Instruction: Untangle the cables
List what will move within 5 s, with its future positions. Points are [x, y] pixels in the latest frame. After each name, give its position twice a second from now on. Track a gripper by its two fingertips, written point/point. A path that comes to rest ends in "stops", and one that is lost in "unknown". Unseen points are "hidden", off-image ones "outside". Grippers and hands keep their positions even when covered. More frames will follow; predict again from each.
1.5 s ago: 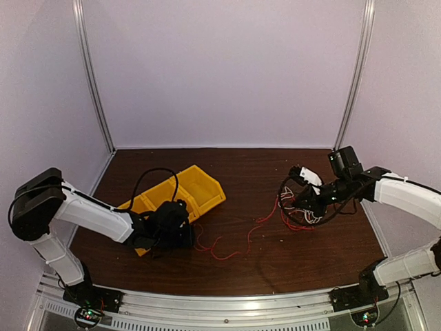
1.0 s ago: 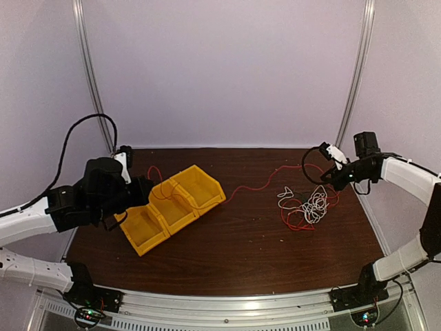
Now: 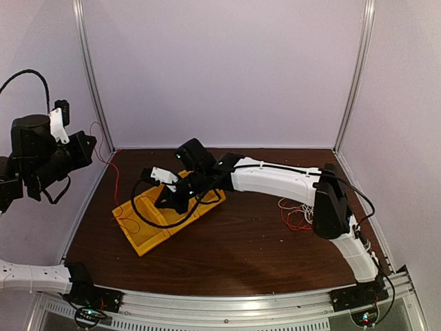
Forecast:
thin red cable: [120, 190] [122, 197] [124, 203] [132, 213] [139, 223] [143, 233] [144, 238] [145, 240] [144, 237] stops
robot's left gripper: [96, 140]/[96, 140] [92, 155]/[92, 155] [98, 163]/[98, 163] [104, 161]/[104, 161] [124, 182]/[124, 182] [135, 205]/[135, 205] [125, 210]/[125, 210] [137, 215]/[137, 215] [137, 217]/[143, 217] [129, 197]/[143, 198] [121, 224]/[140, 223]
robot's right gripper: [159, 205]/[159, 205] [146, 213]/[146, 213] [134, 215]/[135, 213] [146, 230]/[150, 217] [185, 207]/[188, 189] [259, 196]/[262, 181] [297, 203]/[303, 191] [297, 201]/[303, 188] [297, 202]/[302, 189] stops

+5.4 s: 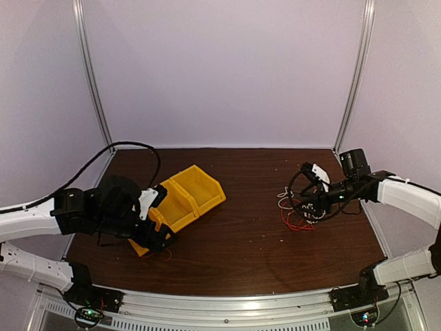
thin red cable: [143, 234] [143, 234] [143, 234] [143, 234] [142, 231] [140, 228] [140, 230] [139, 226] [138, 224] [139, 226] [139, 229]
robot's left gripper: [155, 226]/[176, 238] [166, 249]/[179, 256] [165, 259]/[175, 265] [169, 261]/[169, 261] [176, 207]/[176, 207] [160, 197]/[160, 197] [147, 230]/[147, 230] [148, 190]/[149, 190] [137, 186]/[137, 186] [135, 187]/[135, 187] [141, 210]/[141, 210]

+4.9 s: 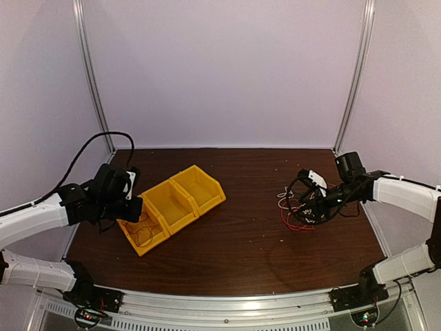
robot's left gripper: [140, 206]/[140, 206] [144, 220]/[144, 220] [137, 219]/[150, 222] [151, 216]/[163, 221] [162, 245]/[175, 253] [157, 248]/[167, 255] [161, 250]/[162, 251] [162, 234]/[162, 234] [147, 217]/[147, 217] [142, 211]/[151, 214] [152, 194]/[165, 198]
robot's right gripper: [296, 214]/[299, 201] [296, 215]/[299, 202] [296, 215]/[299, 202] [296, 216]/[299, 203] [295, 218]/[299, 205] [295, 218]/[299, 205] [295, 218]/[299, 205] [295, 218]/[299, 206] [295, 218]/[299, 206] [295, 217]/[299, 204] [300, 198]/[306, 187]

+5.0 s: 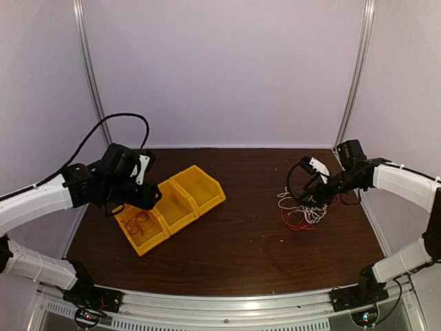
thick red cable: [295, 217] [295, 217] [292, 219] [288, 221] [279, 223] [272, 216] [268, 204] [280, 171] [293, 138] [289, 153] [288, 163]
short white cable: [287, 199] [287, 199] [286, 200] [285, 201] [275, 208] [266, 223] [263, 231] [278, 210] [293, 189] [286, 198] [282, 203]
robot's left gripper: [148, 192]/[162, 197] [217, 214]/[228, 221] [236, 224]/[246, 232] [235, 222]/[246, 231] [226, 214]/[238, 223] [220, 213]/[231, 223] [243, 225]/[255, 236] [265, 222]/[275, 232] [258, 224]/[265, 231] [256, 205]/[265, 213] [274, 203]/[283, 212]
robot's right gripper: [299, 200]/[305, 189] [310, 201]/[316, 191] [310, 237]/[313, 224] [309, 231]/[309, 228] [286, 223]/[286, 223] [277, 197]/[277, 197] [286, 192]/[286, 191] [318, 132]/[318, 131] [314, 113]/[314, 113] [306, 145]/[306, 145] [309, 142]/[309, 141]

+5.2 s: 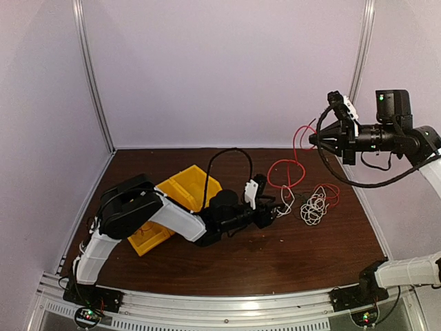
thick red cable: [291, 160] [296, 146] [312, 108] [307, 125] [302, 153] [296, 164] [295, 191] [294, 184] [296, 170] [303, 153] [310, 157]
short white cable: [285, 202] [278, 210] [275, 216] [270, 223] [269, 227] stops
robot's left gripper: [275, 199]/[284, 205] [283, 200]/[283, 200] [275, 214]/[275, 214] [264, 214]/[272, 217] [260, 204]/[268, 210] [274, 200]/[280, 203] [255, 207]/[263, 208] [269, 195]/[281, 196] [264, 216]/[276, 217] [252, 203]/[263, 201] [253, 209]/[255, 209]
robot's right gripper: [310, 140]/[310, 140] [312, 139]/[312, 139] [336, 76]/[336, 76] [322, 109]/[322, 109] [318, 130]/[318, 130] [317, 137]/[317, 137] [314, 168]/[314, 167] [308, 180]/[308, 180] [308, 180]/[308, 180] [346, 119]/[346, 118] [341, 119]/[341, 118]

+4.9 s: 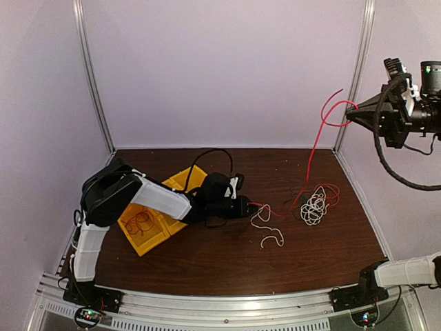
thick red cable: [314, 153] [286, 182] [226, 188] [165, 194] [132, 197] [130, 204] [139, 215] [144, 221] stops
robot's left gripper: [254, 209]/[257, 208] [252, 176]/[252, 176] [216, 167]/[216, 167] [145, 153]/[145, 153] [110, 149]/[110, 149] [114, 151]/[115, 151] [131, 171]/[131, 171] [131, 191]/[132, 191] [133, 218]/[133, 218] [132, 209]/[141, 209] [134, 201]/[146, 201]
robot's right gripper: [345, 114]/[345, 114] [318, 145]/[318, 145] [274, 183]/[274, 183] [196, 194]/[196, 194] [144, 207]/[144, 207] [142, 212]/[142, 212] [164, 231]/[168, 223] [196, 222]/[197, 206] [289, 186]/[292, 174] [295, 189]/[299, 177] [296, 190]/[301, 177]

